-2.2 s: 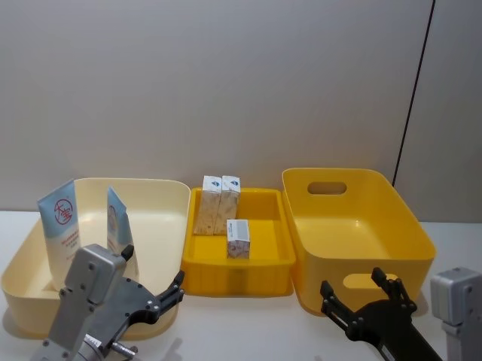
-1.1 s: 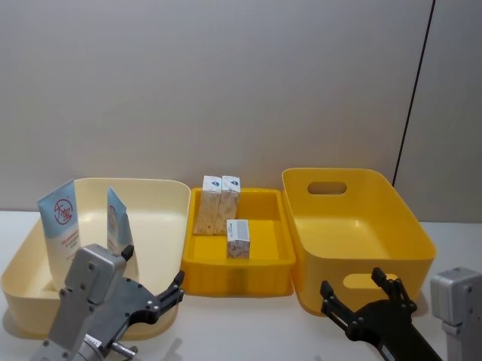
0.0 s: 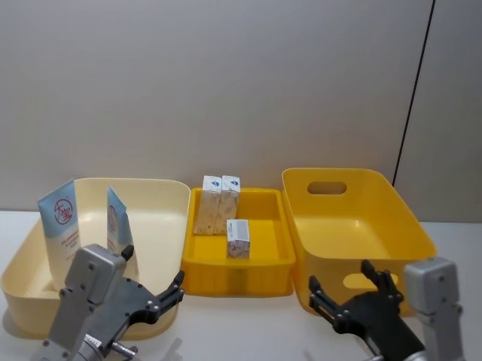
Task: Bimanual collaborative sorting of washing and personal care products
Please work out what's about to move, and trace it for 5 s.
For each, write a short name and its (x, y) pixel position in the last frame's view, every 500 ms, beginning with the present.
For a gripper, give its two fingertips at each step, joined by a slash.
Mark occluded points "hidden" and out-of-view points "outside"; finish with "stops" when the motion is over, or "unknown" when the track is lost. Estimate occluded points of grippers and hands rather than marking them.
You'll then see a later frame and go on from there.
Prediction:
small white tissue pack: (238, 244) (238, 244) (238, 244) (238, 244) (238, 244) (238, 244) (237, 244) (231, 244) (230, 243) (230, 243) (234, 228)
robot's right gripper: (312, 279)/(363, 262) (274, 261)/(324, 240) (260, 245)/(310, 229) (240, 240)/(287, 223) (221, 231)/(265, 211) (216, 231)/(260, 215) (209, 237)/(253, 225) (214, 237)/(242, 231) (217, 237)/(237, 232) (217, 237)/(236, 233) (218, 232)/(238, 227)

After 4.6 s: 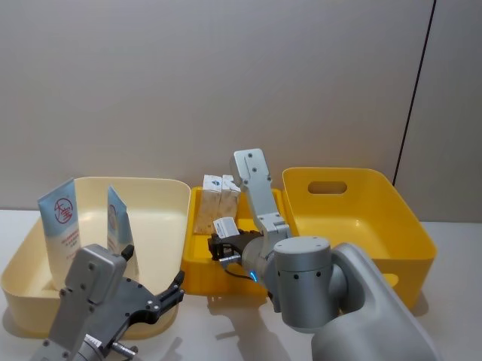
small white tissue pack: (230, 243) (235, 224) (254, 206) (293, 189) (332, 184) (363, 236) (368, 261) stops
robot's left gripper: (131, 246)/(180, 272) (131, 246)/(180, 272) (131, 246)/(180, 272) (131, 246)/(180, 272) (131, 246)/(180, 272) (131, 246)/(180, 272) (131, 246)/(180, 272) (131, 246)/(180, 272) (130, 245)/(179, 271) (112, 233)/(162, 256) (103, 217)/(151, 237)
robot's right gripper: (216, 237)/(236, 233) (219, 226)/(240, 221) (227, 180)/(248, 174) (267, 138)/(290, 131) (316, 175)/(339, 169) (358, 196)/(381, 193) (368, 192)/(413, 187) (372, 191)/(424, 186) stops

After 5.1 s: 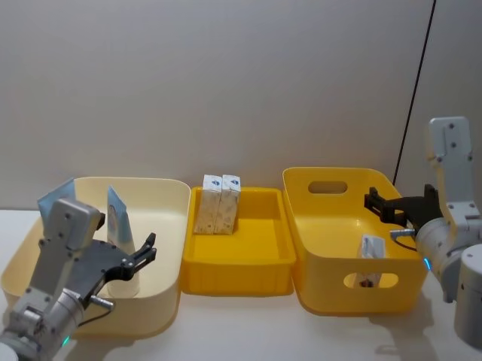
blue and white cleanser tube: (121, 244) (121, 244) (121, 244) (123, 244) (125, 241) (124, 241) (124, 236) (124, 223) (124, 210) (126, 186) (134, 154)
robot's left gripper: (103, 215)/(151, 235) (103, 209)/(148, 228) (104, 204)/(148, 223) (112, 205)/(141, 218) (120, 210)/(131, 214) (121, 210)/(130, 214) (121, 210)/(130, 214) (121, 209)/(130, 213) (121, 193)/(130, 197) (120, 156)/(130, 160) (126, 116)/(137, 121)
robot's right gripper: (374, 191)/(427, 186) (374, 191)/(427, 186) (374, 191)/(427, 186) (374, 191)/(427, 186) (374, 191)/(427, 186) (374, 191)/(427, 186) (374, 191)/(427, 186) (374, 191)/(427, 186) (374, 191)/(427, 186) (374, 191)/(427, 186) (360, 186)/(412, 177)

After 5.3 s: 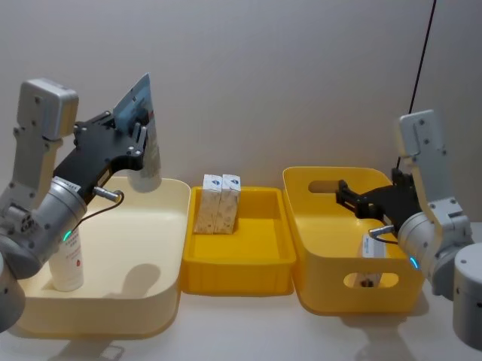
blue and white cleanser tube: (139, 135) (147, 133) (157, 135) (174, 138) (185, 141) (191, 144) (196, 146) stops
robot's left gripper: (131, 106)/(142, 110) (139, 103)/(150, 107) (149, 104)/(160, 109) (169, 108)/(179, 113) (183, 110)/(194, 115) (186, 116)/(196, 121) (191, 117)/(201, 122) (192, 117)/(203, 122) stops
robot's right gripper: (342, 184)/(392, 170) (306, 187)/(353, 167) (275, 194)/(319, 168) (233, 203)/(273, 172) (194, 206)/(232, 171) (191, 194)/(232, 159) (182, 186)/(224, 153) (179, 177)/(220, 146) (180, 171)/(213, 147) (182, 168)/(209, 149) (183, 167)/(207, 150)

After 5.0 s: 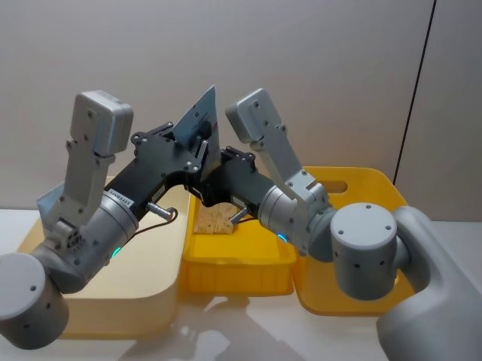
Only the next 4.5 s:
blue and white cleanser tube: (200, 146) (200, 146) (200, 146) (223, 137) (266, 123) (331, 112) (377, 109) (384, 131) (383, 159) (368, 206)
robot's left gripper: (195, 117)/(205, 122) (195, 117)/(205, 122) (190, 112)/(213, 124) (178, 106)/(225, 130) stops
robot's right gripper: (183, 167)/(207, 150) (183, 167)/(207, 150) (184, 167)/(207, 150) (199, 158)/(224, 142) (246, 139)/(272, 128) (311, 126)/(339, 117) (367, 130)/(395, 121) (378, 143)/(403, 134) (362, 157)/(397, 143) (359, 160)/(399, 144)

